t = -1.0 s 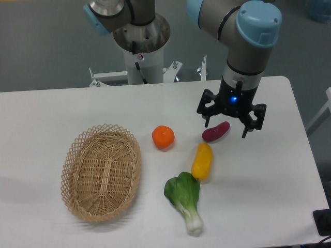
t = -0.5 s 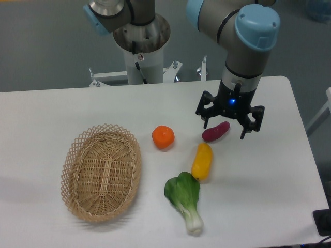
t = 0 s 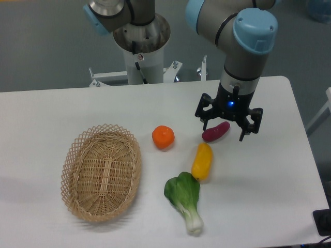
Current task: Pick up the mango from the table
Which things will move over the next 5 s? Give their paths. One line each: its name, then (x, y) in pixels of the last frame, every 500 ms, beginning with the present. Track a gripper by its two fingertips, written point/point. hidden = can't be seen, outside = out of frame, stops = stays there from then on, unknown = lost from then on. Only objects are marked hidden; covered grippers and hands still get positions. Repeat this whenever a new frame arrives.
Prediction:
gripper: (239, 139)/(206, 129) (237, 140)/(204, 130) (240, 147)/(208, 138) (229, 152)/(201, 143) (220, 164)/(192, 159) (215, 169)/(189, 163) (208, 170)/(194, 166) (208, 170)/(196, 167) (216, 168)/(203, 166) (212, 166)/(198, 164) (212, 162)/(197, 160)

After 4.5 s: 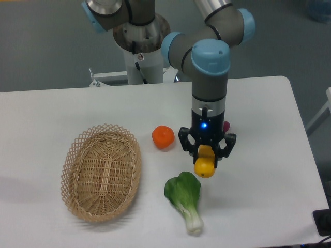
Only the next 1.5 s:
yellow mango: (205, 159) (201, 156) (196, 154) (191, 151)
gripper: (212, 166)/(198, 164) (212, 162)/(197, 160) (210, 160)/(195, 158) (198, 158)/(183, 157)

